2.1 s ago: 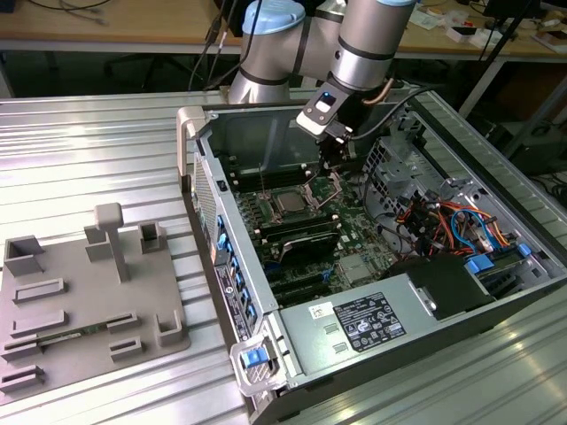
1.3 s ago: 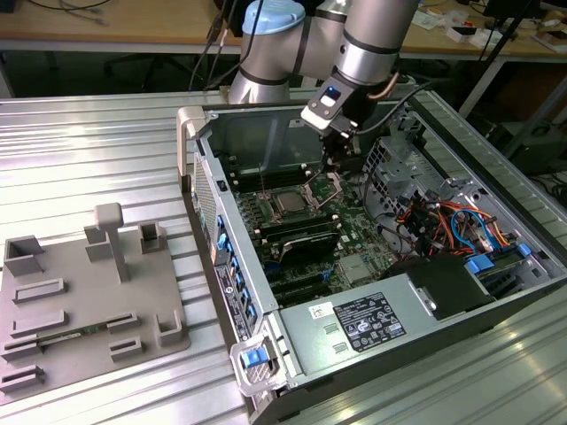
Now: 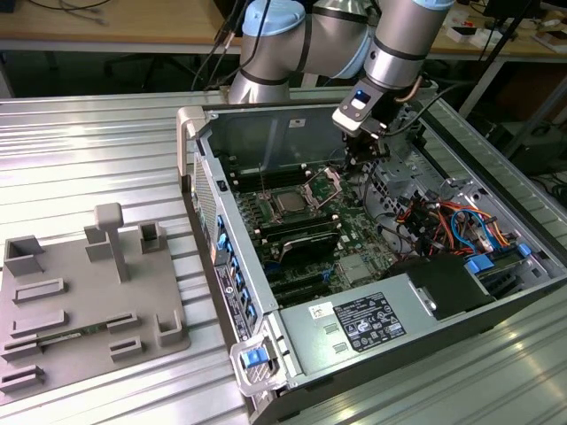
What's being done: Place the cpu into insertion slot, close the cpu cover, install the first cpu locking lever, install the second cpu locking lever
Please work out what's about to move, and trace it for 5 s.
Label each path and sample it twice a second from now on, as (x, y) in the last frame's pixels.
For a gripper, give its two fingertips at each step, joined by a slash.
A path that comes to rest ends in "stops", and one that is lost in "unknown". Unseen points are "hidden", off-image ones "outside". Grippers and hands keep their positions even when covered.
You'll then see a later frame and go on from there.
metal cpu socket cover: (323, 188) (323, 188) (323, 188) (323, 188) (323, 188) (323, 187) (322, 187) (320, 186) (319, 186) (315, 187) (310, 189)
gripper: (351, 165)/(350, 165) (348, 170)/(348, 170) (347, 172)/(347, 172) (346, 173)/(346, 172) (346, 173)/(346, 172) (343, 173)/(343, 173) (339, 174)/(339, 173) (337, 174)/(337, 174) (333, 175)/(333, 174) (330, 175)/(330, 175) (326, 176)/(325, 176)

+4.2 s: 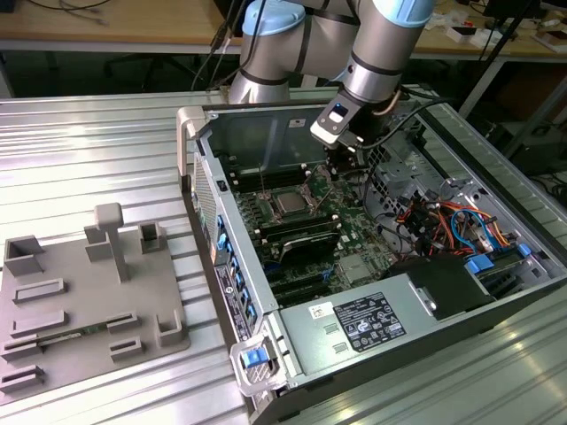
metal cpu socket cover: (318, 186) (313, 188) (307, 189) (302, 191) (297, 193) (295, 196) (293, 199) stops
gripper: (332, 175)/(332, 174) (328, 175)/(328, 175) (324, 176)/(324, 176) (322, 177)/(321, 177) (319, 178)/(319, 178) (316, 179)/(315, 178) (309, 180)/(309, 180) (298, 184)/(298, 184) (289, 188)/(289, 188) (284, 191)/(284, 191) (281, 194)/(280, 193)

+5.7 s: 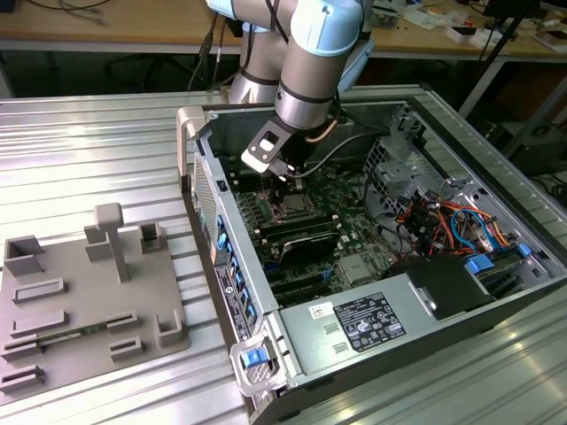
gripper: (279, 197)/(279, 196) (279, 196)/(279, 196) (280, 196)/(280, 196) (287, 195)/(287, 195) (293, 194)/(293, 194) (295, 194)/(294, 194) (295, 194)/(295, 194) (295, 194)/(295, 194) (296, 191)/(296, 191) (299, 182)/(298, 182) (301, 175)/(301, 174)

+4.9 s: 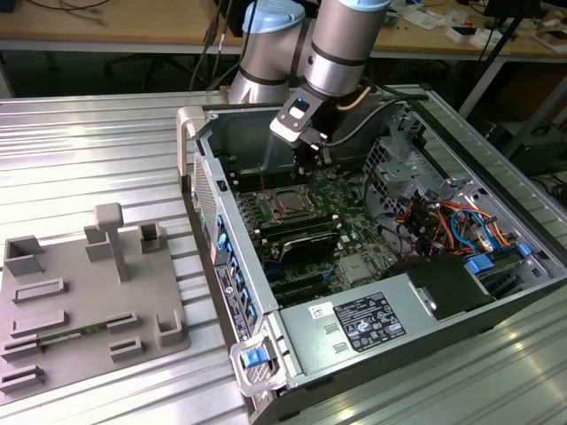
gripper: (301, 175)/(301, 175) (301, 174)/(301, 174) (301, 174)/(301, 174) (301, 175)/(301, 174) (301, 175)/(301, 174) (299, 175)/(299, 175) (293, 176)/(293, 176) (289, 177)/(288, 176) (288, 177)/(288, 177) (285, 178)/(285, 177) (279, 179)/(279, 178)

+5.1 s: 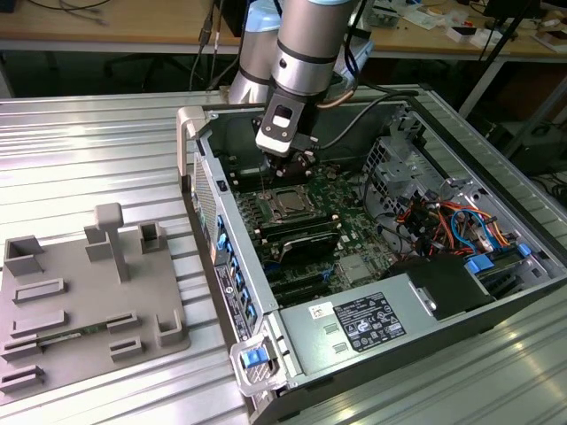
gripper: (277, 179)/(277, 179) (271, 180)/(270, 180) (265, 181)/(264, 181) (262, 182)/(262, 182) (262, 182)/(262, 182) (261, 182)/(261, 182) (260, 181)/(260, 181) stops

